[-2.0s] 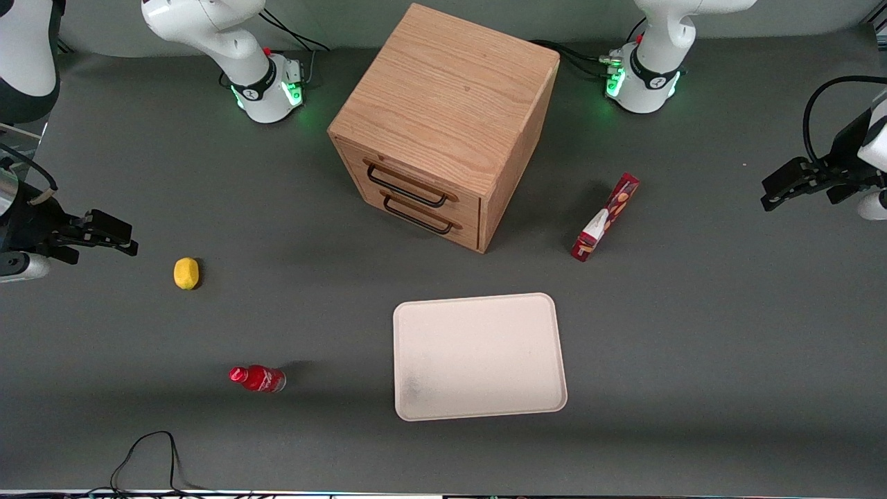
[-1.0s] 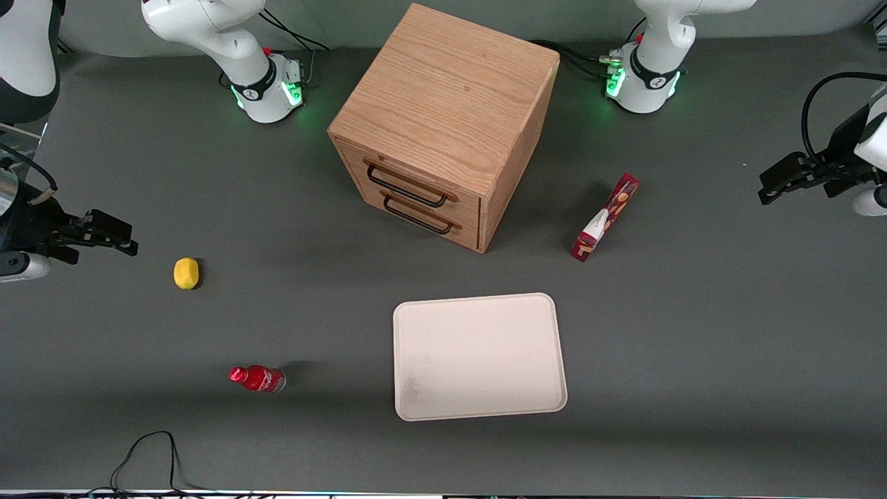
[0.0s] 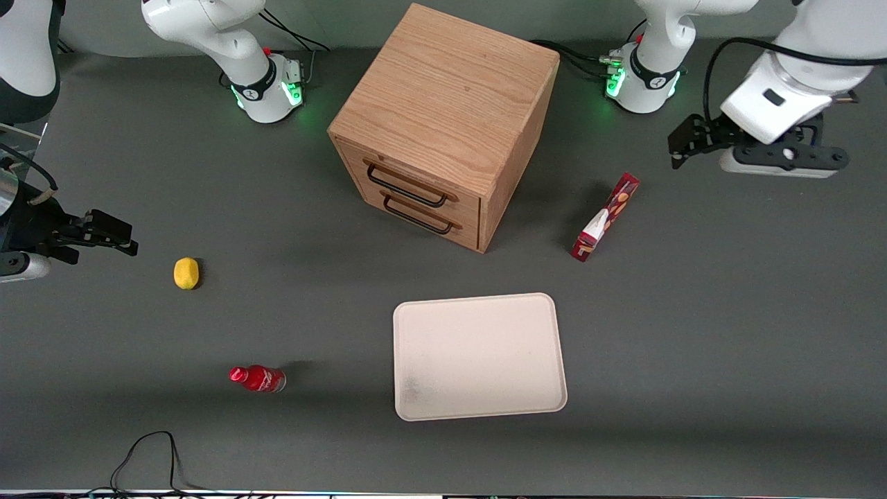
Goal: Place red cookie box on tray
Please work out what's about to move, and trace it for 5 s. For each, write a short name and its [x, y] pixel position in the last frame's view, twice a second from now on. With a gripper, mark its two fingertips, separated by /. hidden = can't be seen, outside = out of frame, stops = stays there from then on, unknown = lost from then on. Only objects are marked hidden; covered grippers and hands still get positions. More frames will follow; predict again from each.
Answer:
gripper: [676, 164]/[734, 168] [660, 131]/[717, 137] [659, 119]/[713, 139] [659, 118]/[711, 142] [644, 146]/[690, 170] [621, 183]/[661, 206] [610, 198]/[647, 219] [601, 205]/[635, 226] [594, 206]/[626, 226] [593, 210]/[618, 225] [604, 217]/[606, 218]

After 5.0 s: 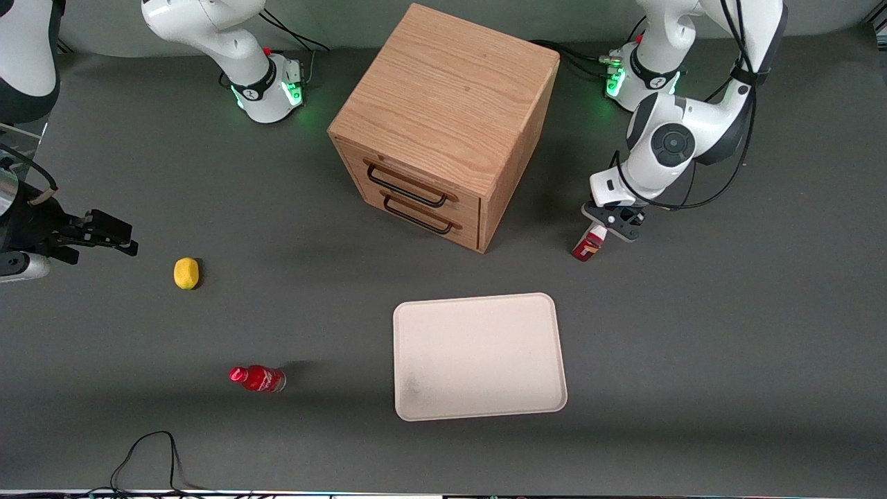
red cookie box: [607, 218] [612, 215] [635, 199] [635, 218] [634, 239] [619, 261] [578, 286] [556, 320] [546, 341] stops
gripper: [604, 217]/[606, 218] [610, 215]/[611, 216] [636, 194]/[638, 195] [677, 168]/[679, 169] [666, 210]/[668, 211] [604, 268]/[606, 268] [568, 288]/[570, 288] [547, 328]/[549, 327] [543, 346]/[544, 346] [540, 349]/[548, 348] [527, 349]/[566, 347]

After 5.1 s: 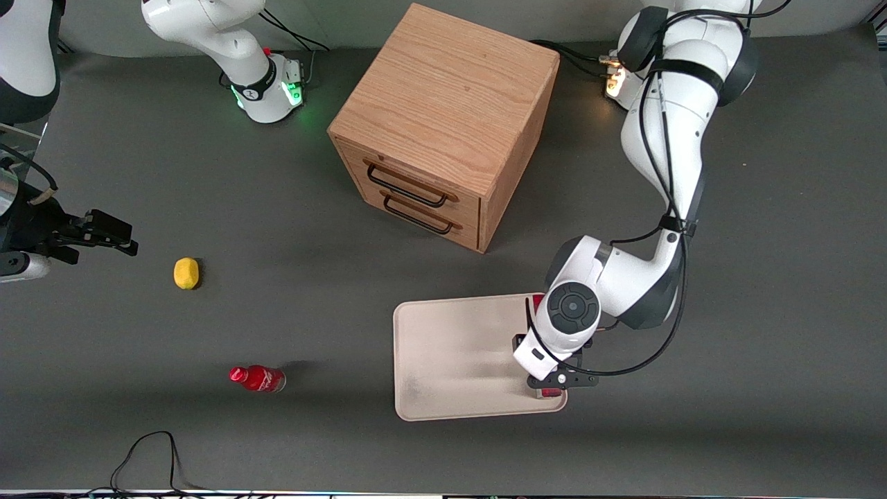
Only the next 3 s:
gripper: [528, 348]/[569, 346] [551, 313]/[602, 309] [578, 246]/[637, 240] [633, 256]/[692, 249] [731, 243]/[789, 236] [760, 230]/[819, 224] [761, 197]/[820, 190]

